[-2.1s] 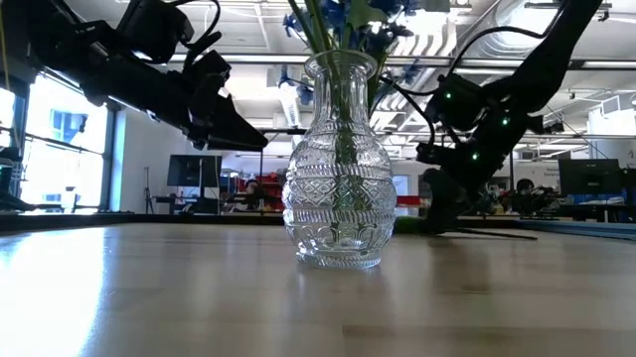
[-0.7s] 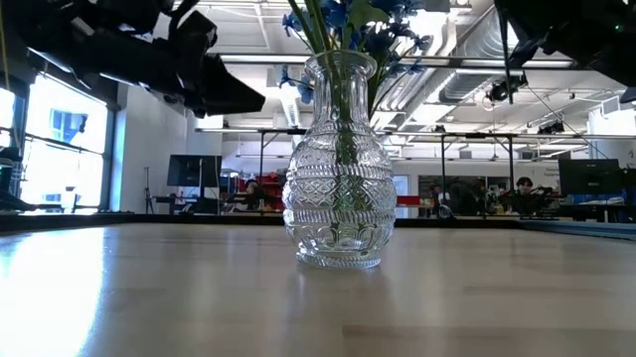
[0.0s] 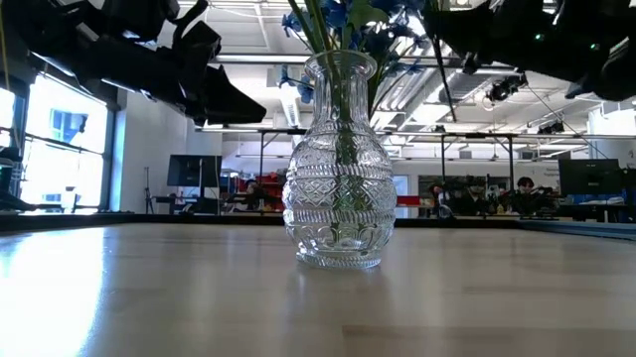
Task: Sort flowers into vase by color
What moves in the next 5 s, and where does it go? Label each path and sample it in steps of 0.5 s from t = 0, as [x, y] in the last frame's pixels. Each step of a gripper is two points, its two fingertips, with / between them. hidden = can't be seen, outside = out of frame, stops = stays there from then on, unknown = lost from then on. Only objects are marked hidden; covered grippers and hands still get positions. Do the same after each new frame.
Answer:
blue flower stem: [429, 30] [383, 28] hidden hidden hidden hidden hidden hidden hidden [412, 2] [420, 12]
robot's left gripper: [263, 119]/[266, 114] [263, 120]/[266, 115] [268, 104]/[271, 99] outside outside outside outside outside outside outside/[305, 0] [249, 26]/[253, 25]
robot's right gripper: [425, 20]/[425, 20] [357, 8]/[357, 8] [400, 4]/[400, 4] outside outside outside outside outside outside outside [439, 33]/[439, 33]

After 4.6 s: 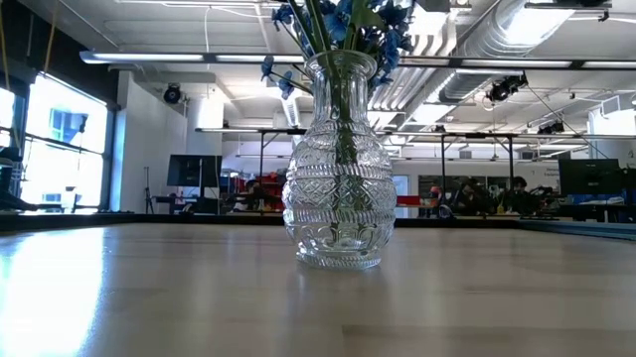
blue flower stem: [412, 2] [422, 15] [431, 28] [406, 46] [382, 64] [367, 80] [362, 92] [365, 96] [371, 98] [380, 105] [388, 111]
bunch of blue flowers: [346, 79] [346, 79] [346, 79] [344, 79] [343, 79] [338, 80] [332, 81] [335, 81] [343, 81] [351, 83] [358, 84]
robot's left gripper: outside/[294, 1] [248, 40]/[251, 38] [252, 126]/[254, 122] [277, 156]/[279, 153] [311, 147]/[315, 144] [331, 153]/[336, 150] [332, 152]/[336, 150] [332, 153]/[336, 150] [329, 161]/[332, 159] [318, 165]/[322, 163] [290, 149]/[294, 150]
robot's right gripper: outside [442, 32]/[442, 32] [432, 22]/[432, 22] [389, 35]/[389, 35] [376, 55]/[376, 55] [345, 97]/[345, 97] [348, 119]/[348, 119] [350, 126]/[350, 129] [370, 107]/[368, 113] [407, 64]/[394, 78] [413, 49]/[399, 67]

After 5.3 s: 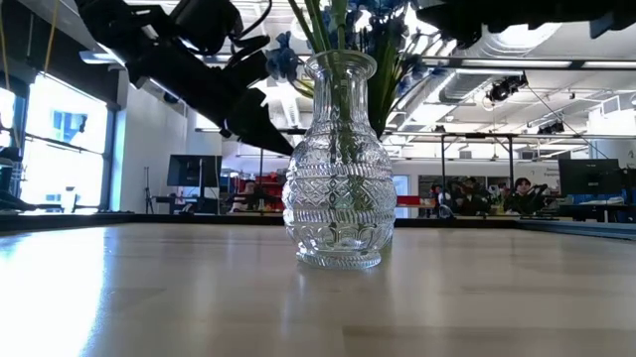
blue flower stem: [388, 111] [388, 111] [386, 111] [400, 113] [440, 117] [469, 121] stops
bunch of blue flowers: [358, 84] [358, 84] [358, 84] [375, 90] [417, 104] [444, 112] stops
green glass vase: [370, 193] [370, 193] [370, 193] [388, 194] [430, 196] [453, 197] stops
robot's left gripper: [289, 151]/[293, 152] [278, 159]/[282, 161] [235, 163]/[239, 167] [211, 189]/[215, 194] [209, 192]/[213, 197] [209, 193]/[213, 198] [194, 184]/[195, 190] [193, 165]/[192, 164] [181, 66]/[175, 59] [256, 86]/[244, 71] [329, 122]/[325, 95]
robot's right gripper: outside/[413, 16] [464, 95]/[453, 112] [377, 157]/[379, 162] [355, 162]/[358, 164] [421, 174]/[425, 173] [441, 187]/[450, 187] [445, 168]/[458, 172] [462, 152]/[473, 160] [447, 133]/[454, 144] [453, 115]/[457, 133] [429, 102]/[434, 118]

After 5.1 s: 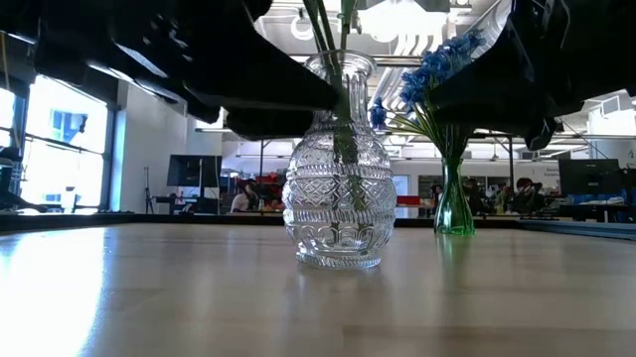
clear patterned glass vase: [340, 165] [327, 160] [297, 159] [202, 177] [183, 186] [180, 184] [176, 192] [169, 192] [163, 192] stops
pink tulips: [332, 50] [328, 45] [304, 47] [199, 74] [187, 97] [181, 99] [178, 104] [172, 105] [174, 106] [172, 102] [170, 101]
robot's left gripper: [341, 129]/[341, 105] [364, 111]/[375, 94] [327, 101]/[333, 94] [216, 139]/[223, 137] [191, 160]/[199, 160] [184, 160]/[195, 160] [176, 174]/[191, 175] [163, 182]/[183, 186] [135, 176]/[156, 183] [146, 160]/[169, 158] [156, 151]/[175, 140]
robot's right gripper: [429, 101]/[433, 117] [429, 102]/[434, 118] [431, 106]/[435, 122] [430, 106]/[435, 123] [429, 105]/[434, 121] [429, 105]/[434, 121] [430, 105]/[435, 122] [430, 105]/[435, 122] [435, 102]/[439, 119] [473, 87]/[475, 105] [584, 53]/[551, 89]

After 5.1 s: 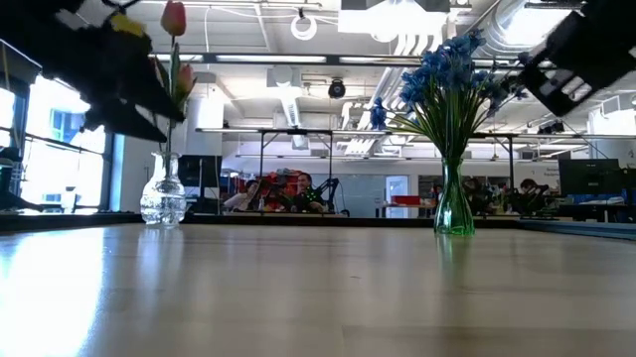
robot's left gripper: [166, 141]/[182, 125] [201, 95]/[206, 65] [216, 72]/[218, 45] [182, 66]/[164, 35] [167, 75]/[144, 46] [168, 75]/[144, 48] [168, 86]/[146, 63] [170, 98]/[153, 79] [154, 84]/[154, 84] [159, 89]/[159, 89] [159, 89]/[159, 89]
robot's right gripper: [590, 35]/[553, 71] [538, 62]/[537, 62] [579, 44]/[579, 44] [571, 50]/[571, 50] [581, 46]/[581, 46] [535, 58]/[535, 58] [502, 79]/[502, 79] [516, 72]/[516, 72] [509, 71]/[509, 71] [507, 80]/[507, 80] [507, 80]/[507, 80]

